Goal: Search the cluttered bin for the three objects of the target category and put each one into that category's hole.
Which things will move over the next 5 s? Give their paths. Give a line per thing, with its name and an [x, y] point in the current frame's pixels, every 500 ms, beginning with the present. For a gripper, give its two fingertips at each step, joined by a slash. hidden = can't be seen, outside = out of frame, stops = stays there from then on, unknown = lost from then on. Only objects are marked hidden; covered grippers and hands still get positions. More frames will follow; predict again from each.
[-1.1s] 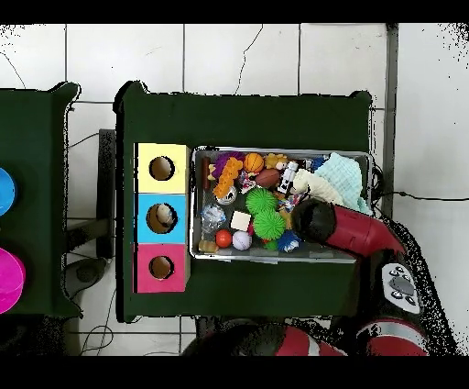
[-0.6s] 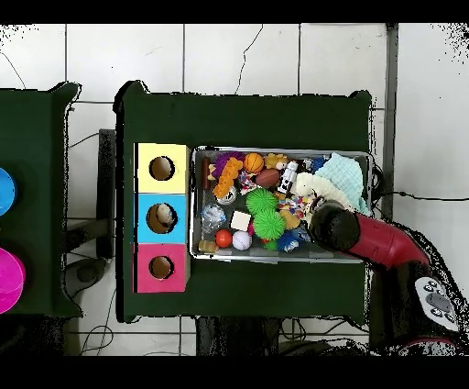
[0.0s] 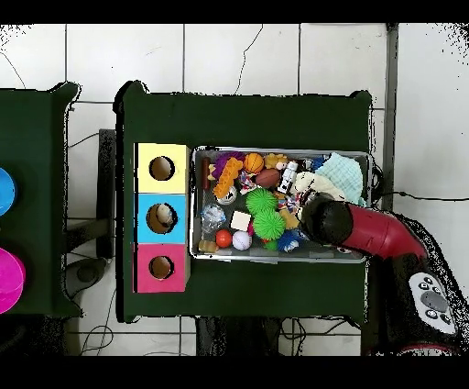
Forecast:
gripper: [318, 195]/[330, 202] [310, 192]/[323, 198] [306, 193]/[320, 200] [294, 190]/[307, 197] [270, 190]/[283, 197] [242, 192]/[255, 197] [221, 191]/[234, 196] [216, 192]/[228, 197] [214, 200]/[227, 205] [216, 206]/[228, 211] [224, 202]/[235, 207]

